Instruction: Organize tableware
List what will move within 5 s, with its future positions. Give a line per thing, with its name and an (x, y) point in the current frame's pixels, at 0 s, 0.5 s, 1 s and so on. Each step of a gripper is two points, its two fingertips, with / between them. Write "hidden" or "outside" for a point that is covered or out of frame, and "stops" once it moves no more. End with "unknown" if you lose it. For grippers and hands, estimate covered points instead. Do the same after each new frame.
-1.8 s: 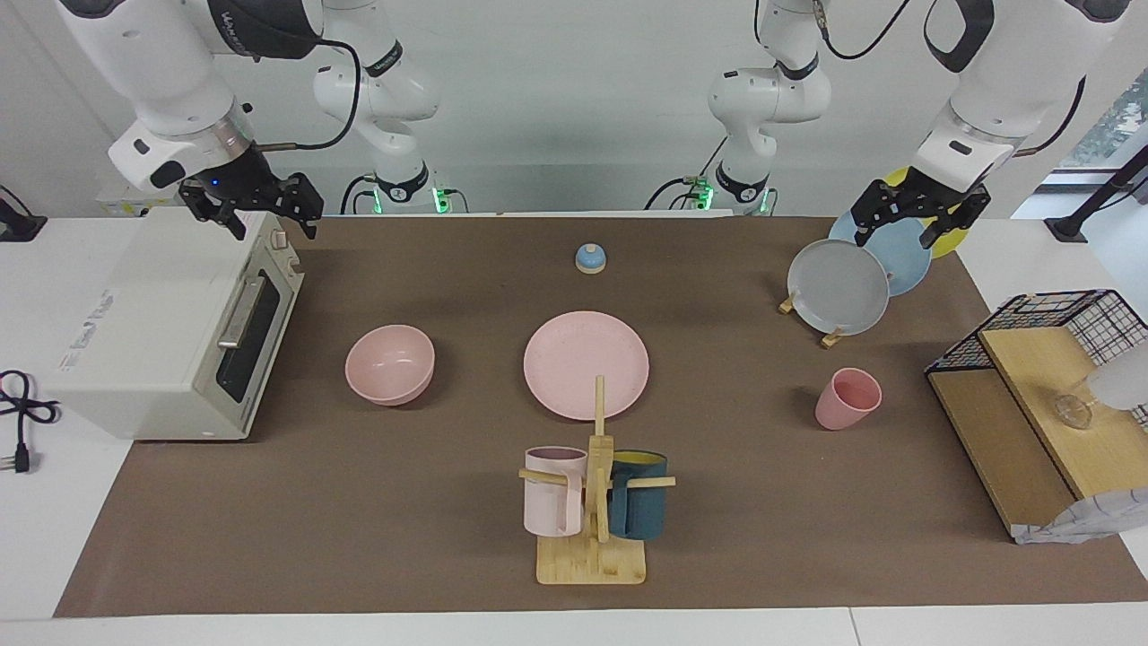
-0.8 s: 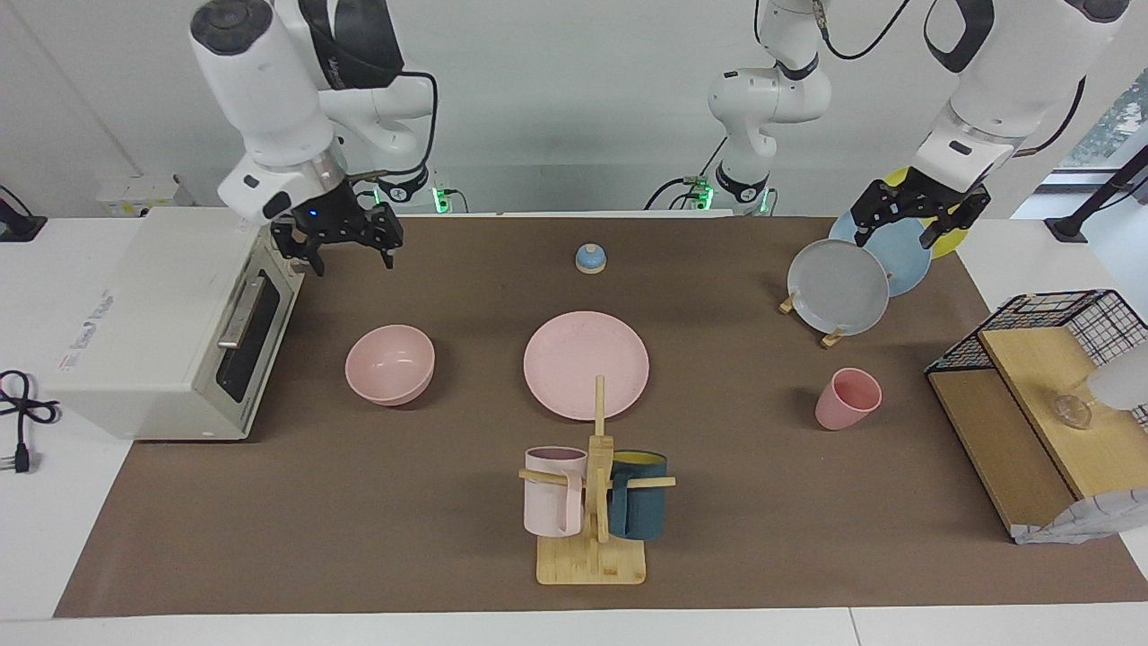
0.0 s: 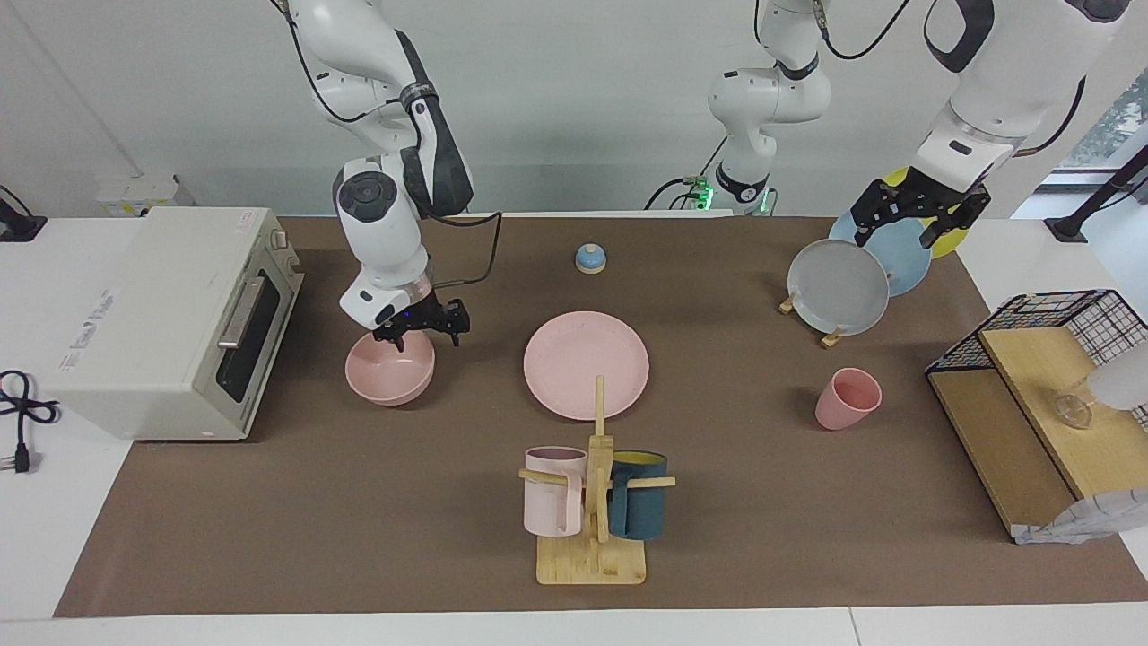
pink bowl: (389, 364) (389, 364) (400, 361) (492, 332) (559, 327) (584, 341) stops
pink handleless cup: (848, 398) (848, 398) (848, 398) (848, 398) (848, 398) (848, 398) (848, 398) (848, 398) (846, 395) (851, 377) (755, 348)
robot's left gripper: (863, 242)/(924, 244) (863, 242)/(924, 244) (863, 242)/(924, 244) (863, 242)/(924, 244) (861, 243)/(922, 244) (836, 320)/(891, 319) (823, 388)/(870, 379) (819, 395)/(863, 384) (817, 396)/(831, 392) (835, 386)/(838, 385) (725, 327)/(729, 327)
robot's right gripper: (403, 349)/(454, 344) (414, 357)/(453, 353) (431, 361)/(439, 360) (499, 331)/(502, 331) (621, 331)/(624, 331) (620, 343)/(623, 343) (623, 348)/(626, 348) (592, 349)/(631, 349) (393, 279)/(458, 281) (260, 249)/(329, 248) (254, 246)/(320, 245)

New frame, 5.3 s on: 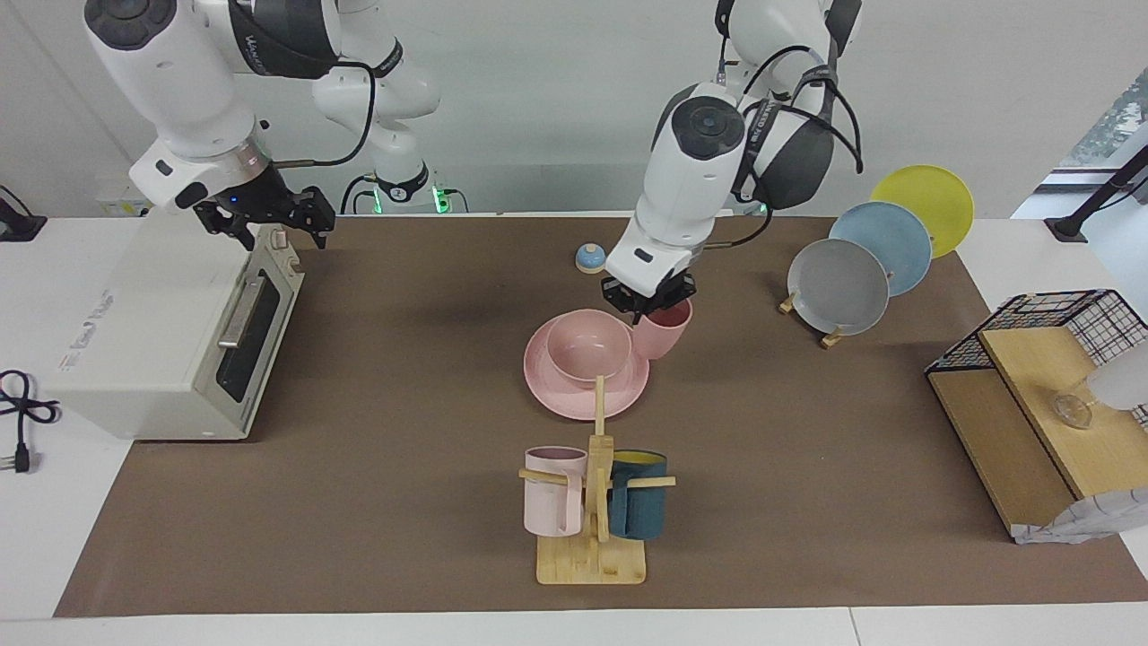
pink handleless cup: (662, 328) (619, 340) (601, 347) (594, 346) stops
robot's left gripper: (635, 323)/(638, 323) (588, 339)/(591, 338) (577, 352)/(581, 351) (571, 353)/(573, 353) (562, 354)/(579, 351) (564, 339)/(615, 329) (701, 288)/(756, 278) (824, 241)/(880, 238) (829, 245)/(883, 242) (847, 219)/(904, 214) (854, 231)/(913, 228)

